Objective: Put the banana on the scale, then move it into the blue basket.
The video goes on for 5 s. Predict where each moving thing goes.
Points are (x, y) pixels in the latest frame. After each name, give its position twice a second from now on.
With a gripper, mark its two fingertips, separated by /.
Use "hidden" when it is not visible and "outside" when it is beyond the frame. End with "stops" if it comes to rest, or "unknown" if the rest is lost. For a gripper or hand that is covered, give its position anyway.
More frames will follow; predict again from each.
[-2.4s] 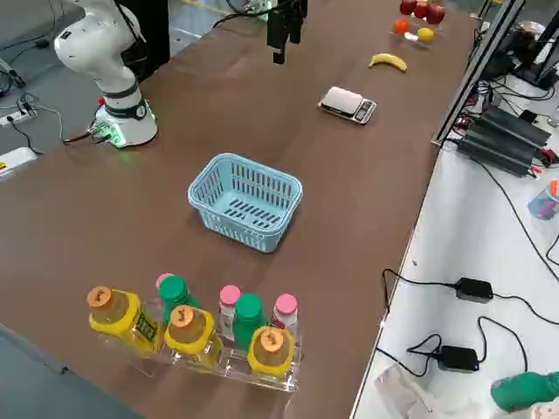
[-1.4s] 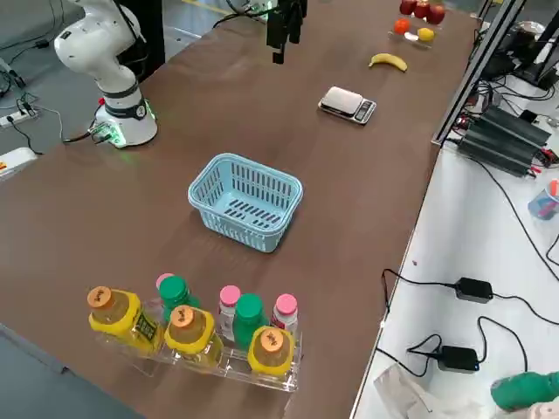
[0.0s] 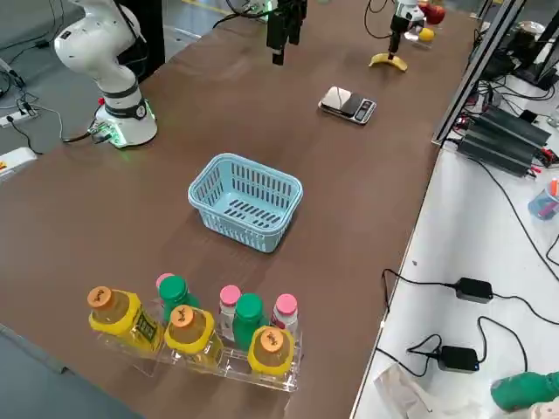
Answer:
yellow banana: (389, 60) (393, 55) (397, 51) (388, 57) (370, 72) (356, 87) (352, 91) (348, 96) stops
left gripper: (278, 65)/(293, 44) (278, 65)/(293, 44) (278, 65)/(293, 44) (278, 65)/(293, 44) (277, 67)/(293, 46) (276, 68)/(292, 47) (276, 69)/(292, 48) (275, 69)/(292, 48) (314, 66)/(326, 49) (362, 63)/(370, 50) (364, 77)/(369, 67)
right gripper: (390, 61)/(393, 55) (392, 58)/(395, 51) (394, 54)/(397, 48) (384, 60)/(387, 54) (366, 76)/(369, 69) (352, 89)/(354, 82) (350, 92)/(348, 84) (348, 95)/(342, 85) outside outside outside

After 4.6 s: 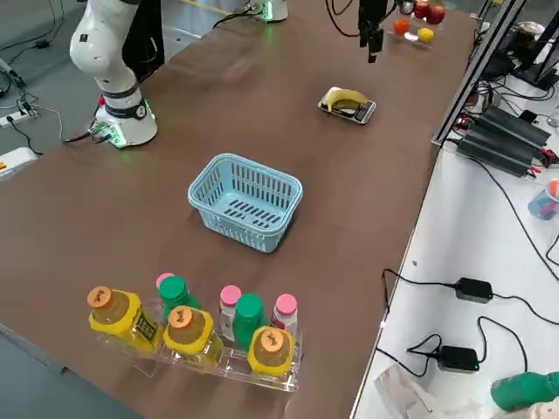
yellow banana: (347, 97) (347, 97) (347, 97) (348, 97) (348, 97) (335, 101) (317, 111) (276, 149) (252, 182) (254, 201) (254, 204)
left gripper: (371, 62)/(378, 50) (362, 81)/(367, 71) (357, 93)/(361, 84) (354, 98)/(357, 90) (351, 102)/(354, 93) (340, 107)/(344, 98) (324, 119)/(328, 109) (284, 157)/(288, 147) (259, 182)/(263, 171) (257, 177)/(264, 164) (268, 129)/(279, 113)

